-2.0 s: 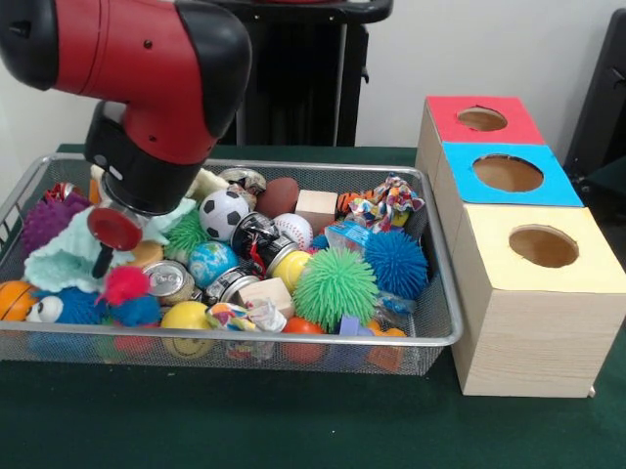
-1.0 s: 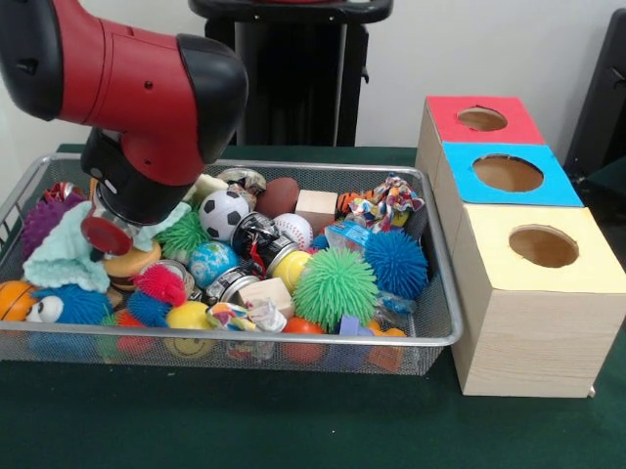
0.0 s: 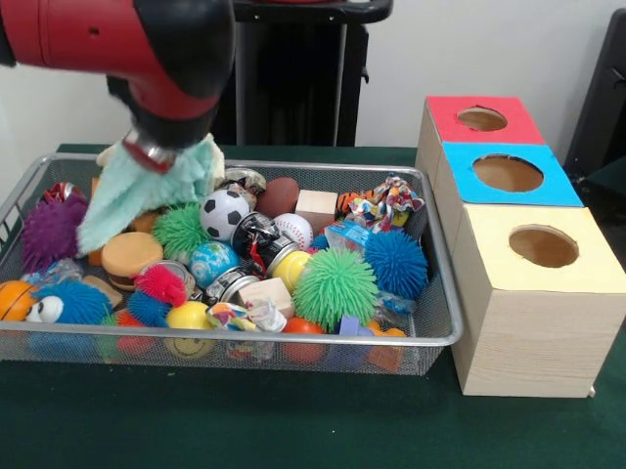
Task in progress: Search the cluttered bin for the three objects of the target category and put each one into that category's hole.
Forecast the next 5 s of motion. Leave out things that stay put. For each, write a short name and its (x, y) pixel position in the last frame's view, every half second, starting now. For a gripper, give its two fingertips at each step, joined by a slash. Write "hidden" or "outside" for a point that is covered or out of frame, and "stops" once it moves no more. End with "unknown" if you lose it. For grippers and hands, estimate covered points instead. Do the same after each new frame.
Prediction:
mint green cloth: (143, 188) (209, 143) (237, 135) (245, 131) (258, 118) (286, 139) (309, 196) (329, 211) (318, 233) (315, 248) (315, 249)
gripper: (176, 148)/(176, 148) (227, 82)/(227, 82) (262, 88)/(262, 88) (258, 85)/(258, 85) (284, 62)/(284, 62) (313, 95)/(313, 95) (335, 151)/(335, 151) (361, 168)/(361, 168) (371, 182)/(368, 188) (371, 174)/(361, 198) (340, 190)/(331, 213)

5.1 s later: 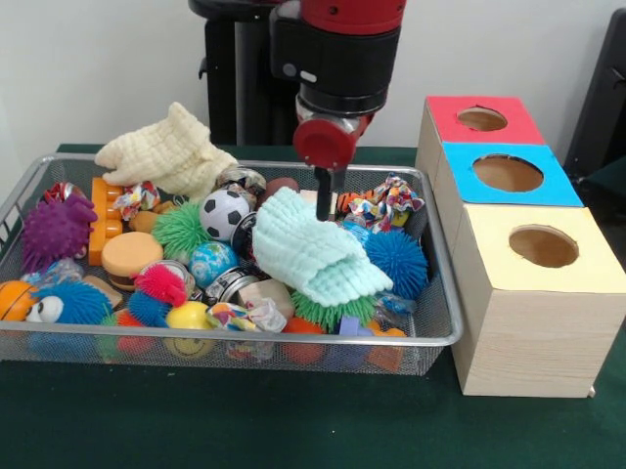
gripper: (333, 195)/(324, 217) (295, 224)/(281, 247) (236, 258)/(218, 280) (193, 293)/(175, 317) (186, 333)/(175, 361) (223, 329)/(220, 359) (276, 310)/(277, 339) (341, 260)/(341, 288) (372, 201)/(373, 230) (417, 173)/(421, 202) (398, 178)/(401, 206)

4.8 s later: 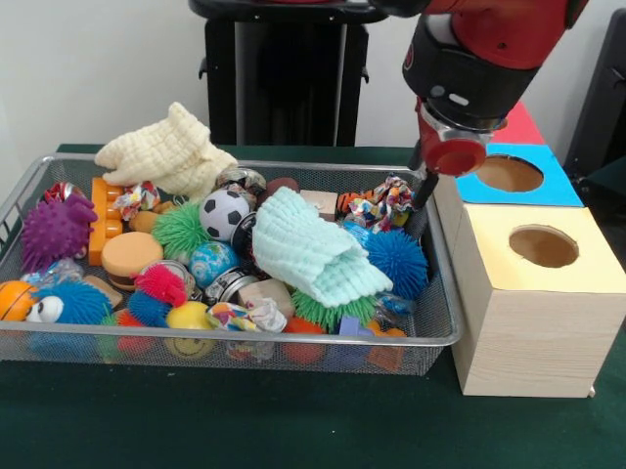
crumpled multicolored paper: (389, 203) (389, 203) (389, 203) (389, 204) (388, 206) (387, 208) (387, 208) (387, 208) (387, 208) (387, 210) (385, 217)
gripper: (413, 174)/(417, 202) (389, 179)/(392, 208) (375, 178)/(377, 207) (373, 181)/(373, 210) (381, 187)/(380, 215) (377, 202)/(377, 202) (377, 202)/(377, 202) (380, 199)/(380, 204) (380, 187)/(379, 216) (382, 194)/(381, 222) (389, 218)/(389, 245)

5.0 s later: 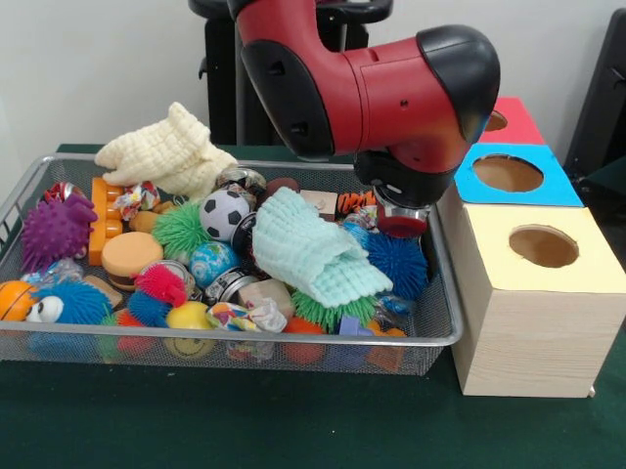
gripper: (389, 218)/(389, 246) (396, 231)/(396, 231) (396, 231)/(396, 231) (395, 227)/(395, 227) (386, 214)/(386, 214) (362, 224)/(362, 224) (364, 228)/(364, 228) (383, 226)/(383, 226) (373, 229)/(373, 229) (361, 217)/(361, 217) (355, 189)/(355, 197)

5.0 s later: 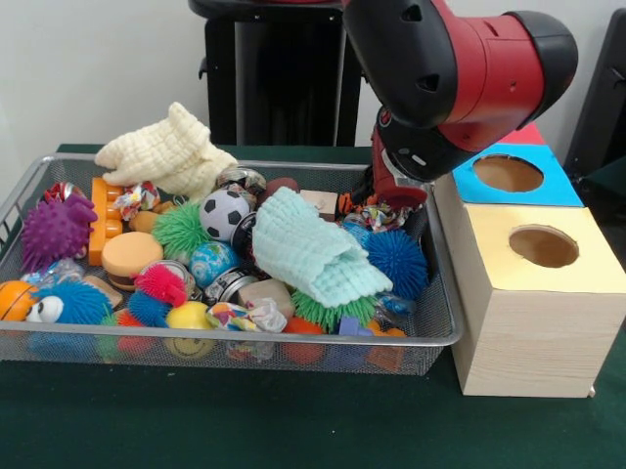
orange striped tiger toy: (364, 202) (364, 202) (364, 202) (364, 202) (363, 203) (361, 205) (359, 207) (360, 208) (363, 209) (366, 205) (372, 184)
gripper: (355, 191)/(355, 197) (360, 174)/(361, 203) (364, 173)/(365, 202) (361, 177)/(361, 205) (360, 179)/(360, 207) (358, 183)/(358, 211) (362, 207)/(362, 235) (365, 205)/(364, 233) (369, 215)/(369, 221) (368, 214)/(368, 220) (373, 191)/(373, 197)

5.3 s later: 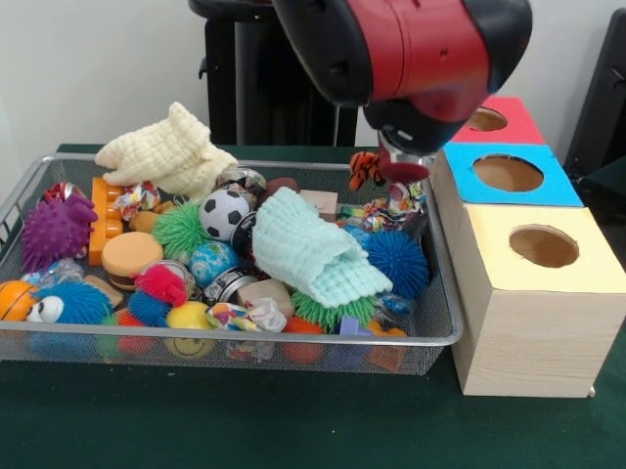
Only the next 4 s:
orange striped tiger toy: (377, 168) (411, 138) (435, 99) (443, 63) (473, 64) (505, 84) (518, 94) stops
gripper: (379, 173)/(379, 179) (408, 148)/(409, 155) (442, 109)/(442, 115) (447, 66)/(447, 72) (471, 58)/(472, 64) (523, 86)/(524, 92) (529, 94)/(530, 100) stops

